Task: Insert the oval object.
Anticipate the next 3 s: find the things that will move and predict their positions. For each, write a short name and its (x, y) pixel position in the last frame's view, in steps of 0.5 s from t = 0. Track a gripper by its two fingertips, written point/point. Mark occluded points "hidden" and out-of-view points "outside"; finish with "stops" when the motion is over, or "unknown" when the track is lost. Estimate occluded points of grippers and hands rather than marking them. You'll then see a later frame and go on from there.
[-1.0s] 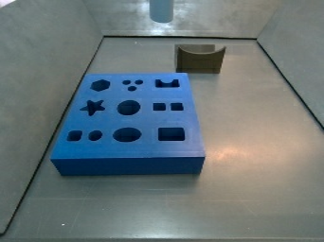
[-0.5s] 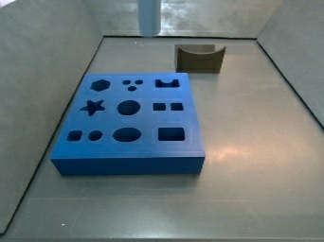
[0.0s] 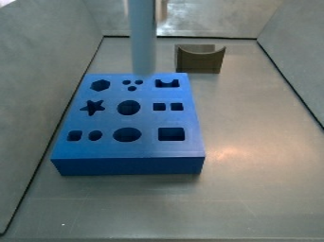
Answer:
light blue oval peg: (142, 37) (135, 80) (132, 91) (129, 101) (125, 112) (123, 111) (125, 109)
gripper: (159, 25)/(131, 20) (150, 80)/(130, 70) (145, 96)/(134, 82) (137, 100)/(136, 84) (124, 119)/(132, 101) (122, 117)/(130, 100) (124, 116)/(131, 99)

